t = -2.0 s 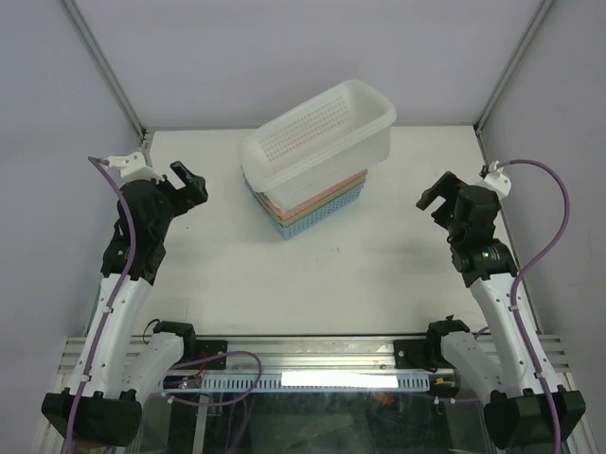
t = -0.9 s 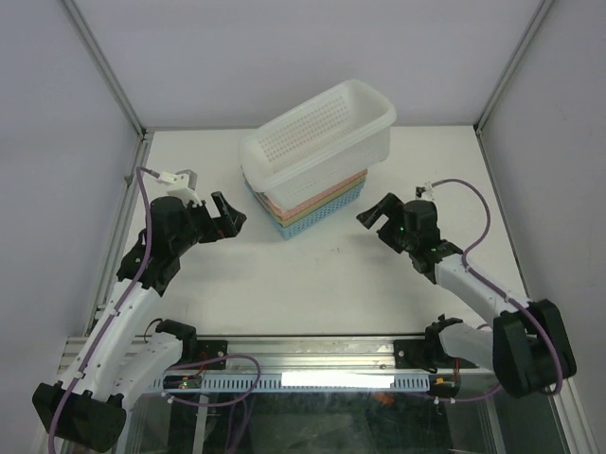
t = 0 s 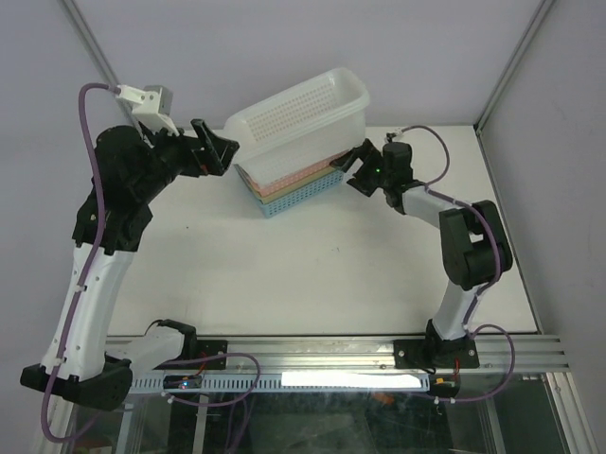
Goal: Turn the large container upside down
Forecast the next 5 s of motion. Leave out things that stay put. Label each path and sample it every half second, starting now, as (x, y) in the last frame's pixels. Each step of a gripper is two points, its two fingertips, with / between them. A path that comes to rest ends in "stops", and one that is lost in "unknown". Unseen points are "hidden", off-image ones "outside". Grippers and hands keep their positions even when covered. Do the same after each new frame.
white perforated basket: (297, 122) (297, 122) (297, 122) (297, 122) (289, 115) (284, 113) (284, 113) (284, 113) (284, 112) (285, 109) (289, 105)
white perforated basket: (297, 128) (297, 128) (297, 128) (297, 128) (289, 120) stops
white perforated basket: (297, 133) (297, 133) (297, 133) (297, 133) (288, 126) stops
pink basket: (291, 154) (291, 154) (291, 154) (291, 154) (277, 150) (272, 149) stops
yellow basket: (290, 164) (290, 164) (290, 164) (290, 164) (277, 158) stops
blue perforated basket: (289, 173) (289, 173) (289, 173) (289, 173) (277, 169) stops
robot's left gripper: (203, 140)/(237, 143) (246, 103)/(275, 117) (268, 109)/(291, 127) (269, 117)/(291, 133) (273, 140)/(294, 151) (264, 106)/(289, 121) (282, 110)/(300, 122) (290, 119)/(296, 124) (293, 121)/(294, 122) (291, 105)/(292, 106) (280, 76)/(282, 78)
robot's right gripper: (330, 163)/(346, 180) (359, 203)/(380, 216) (366, 206)/(386, 220) (337, 177)/(343, 185) (318, 153)/(323, 160) (367, 171)/(383, 186) (381, 207)/(401, 218) (380, 212)/(402, 222) (383, 208)/(405, 218) (386, 207)/(409, 216) (386, 197)/(408, 203)

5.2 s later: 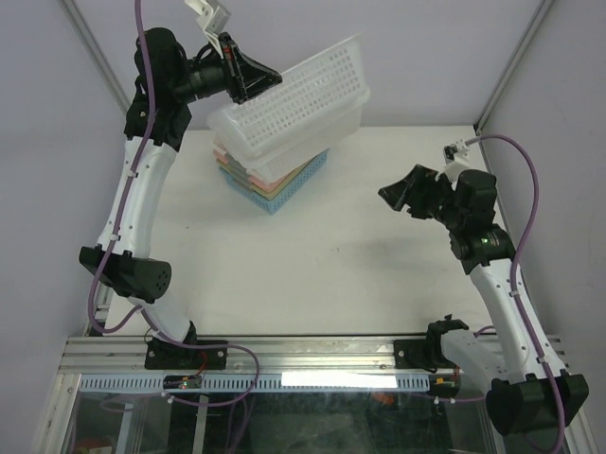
white perforated basket: (290, 103) (289, 104) (287, 102) (283, 101) (281, 101) (279, 99) (277, 96) (287, 86) (301, 67) (360, 103) (406, 162)
robot's left gripper: (278, 74)/(280, 76) (280, 81)/(282, 83) (275, 75)/(277, 77) (268, 86)/(270, 88) (266, 84)/(269, 86) (273, 94)/(276, 97) (277, 104)/(278, 106) (257, 57)/(259, 60) (254, 35)/(255, 39) (321, 93)/(320, 96) (383, 153)/(383, 152)
robot's right gripper: (381, 190)/(400, 194) (325, 168)/(327, 168) (295, 140)/(297, 140) (300, 124)/(305, 127) (299, 121)/(306, 125) (299, 125)/(307, 130) (298, 127)/(307, 132) (315, 116)/(328, 120) (432, 129)/(459, 137) (541, 168)/(570, 191) (577, 182)/outside

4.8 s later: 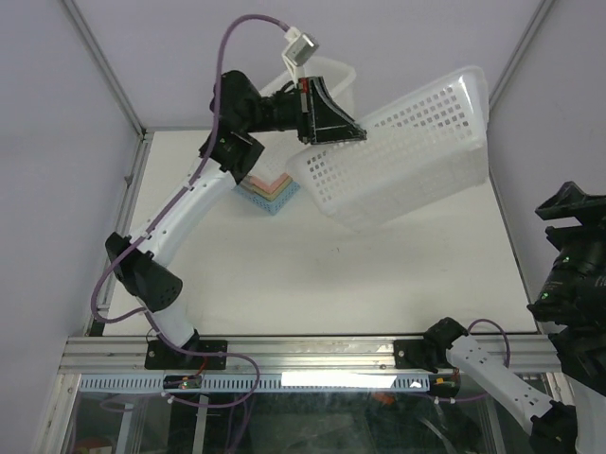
white perforated basket: (398, 153) (418, 174) (427, 191) (425, 192) (420, 204) (421, 222) (425, 228) (426, 217) (433, 192) (440, 177) (444, 167)
robot's left gripper: (367, 132)/(366, 132) (400, 159)/(401, 157) (412, 154)/(412, 151) (401, 156)/(401, 153) (384, 199)/(387, 176) (376, 219)/(391, 197) (363, 240)/(388, 228) (353, 252)/(381, 256) (330, 260)/(358, 271) (324, 255)/(353, 267) (317, 257)/(346, 268)
robot's right gripper: (571, 181)/(600, 210) (562, 172)/(595, 202) (550, 159)/(585, 184) (544, 160)/(581, 184) (481, 172)/(519, 190) (414, 193)/(450, 208) (412, 218)/(440, 239) (400, 260)/(425, 283) (415, 202)/(433, 227) (397, 184)/(421, 202) (396, 185)/(421, 202)

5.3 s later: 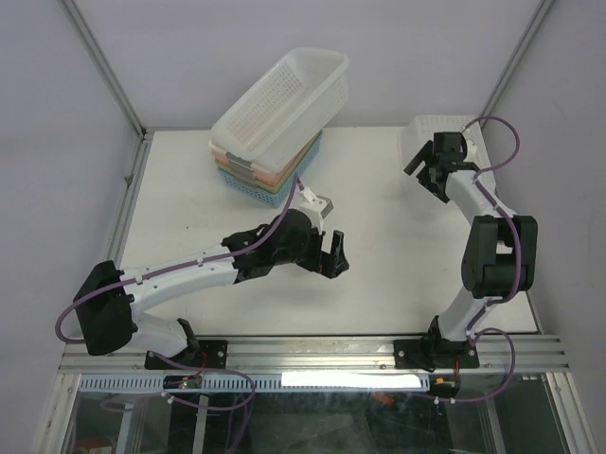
white perforated basket: (280, 110) (280, 110) (280, 110) (280, 110) (281, 109) (281, 107) (279, 101) (278, 92) (273, 81) (271, 90) (282, 190)
robot's left gripper: (320, 253)/(348, 265) (320, 139)/(354, 151) (283, 90)/(315, 102) (276, 105)/(292, 112) (294, 116)/(299, 119) (295, 115)/(296, 116) (277, 87)/(278, 87) (263, 68)/(265, 68) (243, 37)/(245, 37) (225, 28)/(226, 29) (250, 53)/(251, 54)
robot's right gripper: (411, 173)/(436, 191) (407, 181)/(433, 199) (408, 191)/(435, 208) (406, 194)/(433, 212) (405, 197)/(432, 214) (405, 198)/(432, 216) (398, 192)/(423, 209) (319, 165)/(341, 178) (288, 139)/(310, 152) (302, 136)/(323, 150) (350, 164)/(370, 176)

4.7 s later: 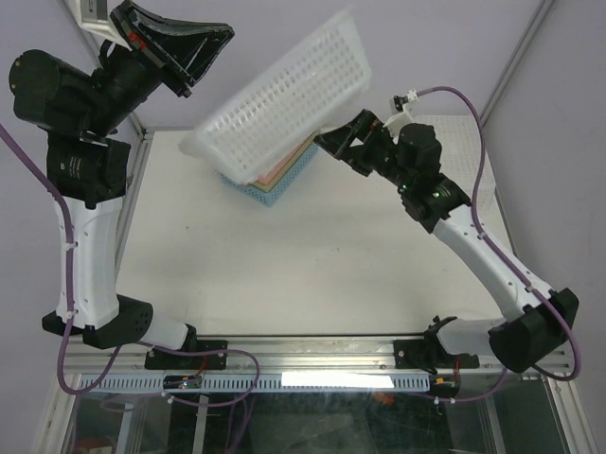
white perforated basket: (281, 104) (282, 262) (302, 282) (306, 282) (306, 282) (306, 282) (308, 280) (323, 272) (377, 255) (399, 272) (407, 279)
robot's left gripper: (231, 26)/(232, 27) (284, 81)/(284, 82) (299, 153)/(299, 154) (292, 195)/(293, 196) (314, 237)/(334, 251) (324, 284)/(347, 308) (334, 310)/(341, 318) (358, 293)/(361, 296) (396, 227)/(397, 226) (411, 238)/(412, 235) (414, 234)/(415, 229)
robot's right gripper: (317, 137)/(337, 150) (379, 187)/(399, 199) (386, 220)/(413, 233) (380, 231)/(411, 241) (373, 251)/(405, 261) (382, 235)/(413, 249) (387, 234)/(418, 249) (418, 201)/(451, 219) (488, 186)/(521, 212) (496, 198)/(529, 224) (488, 206)/(522, 231)

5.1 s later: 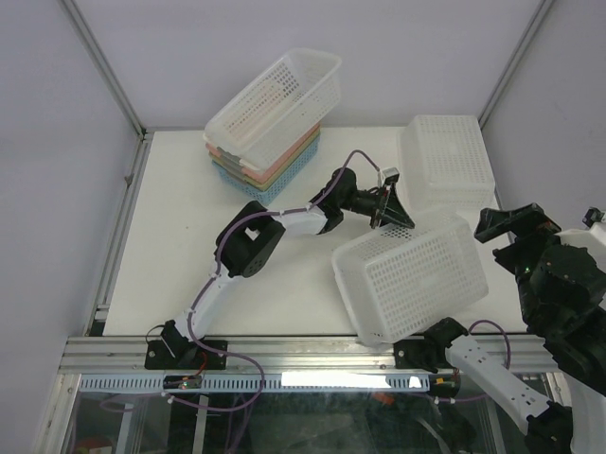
white perforated basket: (409, 279) (405, 283) (403, 283) (403, 283) (406, 282) (426, 278) (459, 271) stops
robot's left gripper: (411, 236)/(415, 226) (393, 233)/(413, 228) (369, 214)/(396, 219) (322, 207)/(356, 220) (221, 197)/(260, 192) (220, 201)/(258, 196) (227, 198)/(264, 197) (240, 136)/(280, 142) (270, 108)/(300, 126) (284, 115)/(295, 123) (290, 119)/(292, 120)
robot's right gripper: (487, 209)/(520, 234) (481, 217)/(513, 242) (472, 223)/(504, 247) (401, 239)/(436, 249) (313, 277)/(343, 269) (356, 252)/(390, 257) (384, 241)/(418, 251) (377, 237)/(411, 246) (380, 237)/(413, 246) (381, 240)/(413, 250) (384, 243)/(416, 253)

